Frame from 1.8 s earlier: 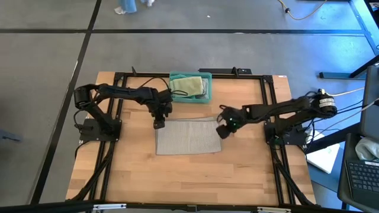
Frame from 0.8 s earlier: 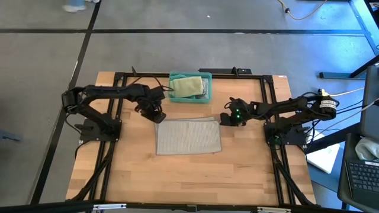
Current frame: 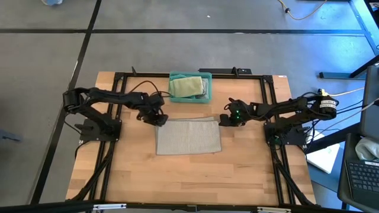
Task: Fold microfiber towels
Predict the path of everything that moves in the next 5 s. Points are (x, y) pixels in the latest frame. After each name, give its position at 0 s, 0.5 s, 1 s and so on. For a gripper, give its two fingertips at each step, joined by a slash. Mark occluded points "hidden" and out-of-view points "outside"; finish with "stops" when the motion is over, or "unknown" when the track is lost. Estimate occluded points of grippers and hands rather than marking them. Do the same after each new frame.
robot's left gripper: (157, 125)/(162, 126) (159, 125)/(164, 126) (159, 127)/(164, 128) (163, 125)/(166, 125) (167, 128)/(167, 128) (167, 128)/(167, 128) (166, 122)/(166, 122) (157, 121)/(157, 121) (160, 123)/(160, 123) (159, 125)/(161, 126) (155, 121)/(157, 122)
robot's right gripper: (219, 125)/(224, 125) (219, 125)/(224, 125) (219, 125)/(224, 125) (218, 124)/(224, 124) (217, 126)/(221, 126) (217, 126)/(219, 126) (216, 123)/(216, 123) (216, 122)/(216, 122) (218, 121)/(218, 121) (216, 123)/(219, 122) (219, 147)/(221, 144)

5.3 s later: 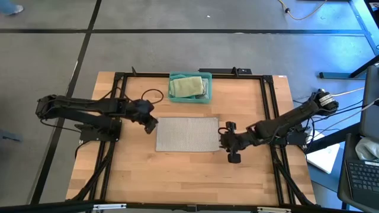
robot's left gripper: (157, 121)/(158, 122) (159, 141)/(159, 143) (158, 151)/(155, 156) (157, 145)/(155, 153) (159, 146)/(157, 153) (158, 149)/(157, 153) (158, 155)/(158, 155) (171, 149)/(171, 149) (171, 149)/(171, 149) (175, 150)/(175, 150) (175, 149)/(175, 149)
robot's right gripper: (220, 147)/(219, 142) (219, 153)/(218, 148) (203, 151)/(203, 145) (187, 152)/(188, 143) (184, 152)/(186, 143) (184, 154)/(185, 145) (181, 154)/(182, 145) (175, 157)/(176, 149) (173, 154)/(175, 146) (172, 151)/(174, 144) (178, 156)/(178, 155)

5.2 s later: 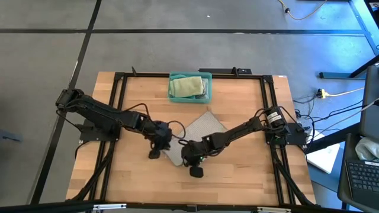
light gray waffle-weave towel: (194, 138) (194, 138) (195, 137) (194, 137) (193, 138) (193, 138) (192, 139) (193, 139) (199, 137) (205, 136) (211, 135)
robot's left gripper: (171, 148)/(171, 150) (161, 155)/(157, 161) (171, 156)/(166, 164) (173, 153)/(169, 162) (165, 153)/(162, 161) (166, 150)/(164, 158) (163, 156)/(162, 159) (162, 158)/(162, 159) (169, 153)/(169, 153) (184, 135)/(184, 135) (197, 131)/(197, 131)
robot's right gripper: (185, 165)/(185, 164) (184, 161)/(184, 160) (183, 159)/(183, 159) (183, 160)/(183, 159) (183, 157)/(183, 156) (183, 155)/(183, 155) (183, 155)/(183, 154) (183, 152)/(183, 151) (192, 158)/(193, 157) (206, 158)/(207, 158) (221, 144)/(221, 144)

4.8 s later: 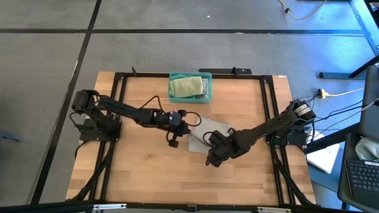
robot's left gripper: (191, 132)/(191, 132) (205, 125)/(205, 125) (202, 118)/(202, 118) (200, 120)/(200, 120) (197, 119)/(197, 120) (194, 115)/(194, 118) (197, 126)/(197, 129) (199, 140)/(198, 146) (204, 144)/(201, 151) (199, 144)/(197, 151) (198, 147)/(197, 148)
robot's right gripper: (216, 147)/(217, 147) (226, 138)/(226, 137) (227, 131)/(227, 131) (226, 129)/(226, 128) (224, 127)/(226, 124) (226, 128)/(231, 122) (226, 142)/(228, 136) (229, 147)/(230, 140) (229, 149)/(228, 141) (229, 149)/(229, 142) (228, 153)/(228, 152)

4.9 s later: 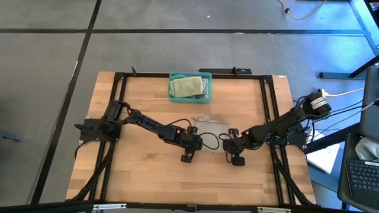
light gray waffle-weave towel: (212, 134) (213, 139) (215, 139) (215, 146) (214, 154) stops
robot's left gripper: (197, 146)/(197, 149) (197, 146)/(197, 146) (198, 136)/(198, 136) (196, 146)/(196, 147) (194, 154)/(194, 155) (202, 144)/(202, 145) (199, 148)/(199, 148) (200, 144)/(199, 148) (198, 136)/(197, 142) (189, 133)/(190, 140) (185, 133)/(188, 140)
robot's right gripper: (228, 150)/(228, 149) (230, 156)/(230, 155) (231, 150)/(231, 149) (230, 158)/(230, 158) (228, 164)/(228, 164) (232, 161)/(232, 160) (231, 159)/(231, 157) (232, 160)/(232, 155) (236, 160)/(238, 152) (228, 149)/(232, 144) (224, 152)/(228, 148)

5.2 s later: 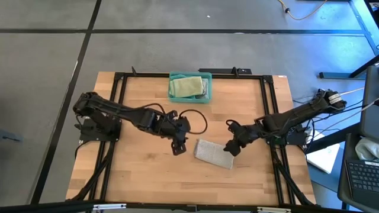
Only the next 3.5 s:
light gray waffle-weave towel: (214, 154) (214, 154) (214, 154) (214, 154) (214, 154) (212, 155) (209, 157) (207, 158)
robot's left gripper: (186, 131)/(188, 139) (189, 115)/(190, 123) (181, 116)/(181, 122) (174, 123)/(177, 127) (171, 134)/(174, 138) (169, 136)/(172, 140) (168, 142)/(171, 145) (166, 146)/(169, 150)
robot's right gripper: (224, 150)/(228, 146) (222, 146)/(228, 145) (226, 146)/(230, 142) (228, 148)/(230, 140) (225, 153)/(226, 146) (218, 159)/(219, 151) (213, 159)/(213, 154) (210, 158)/(210, 158)

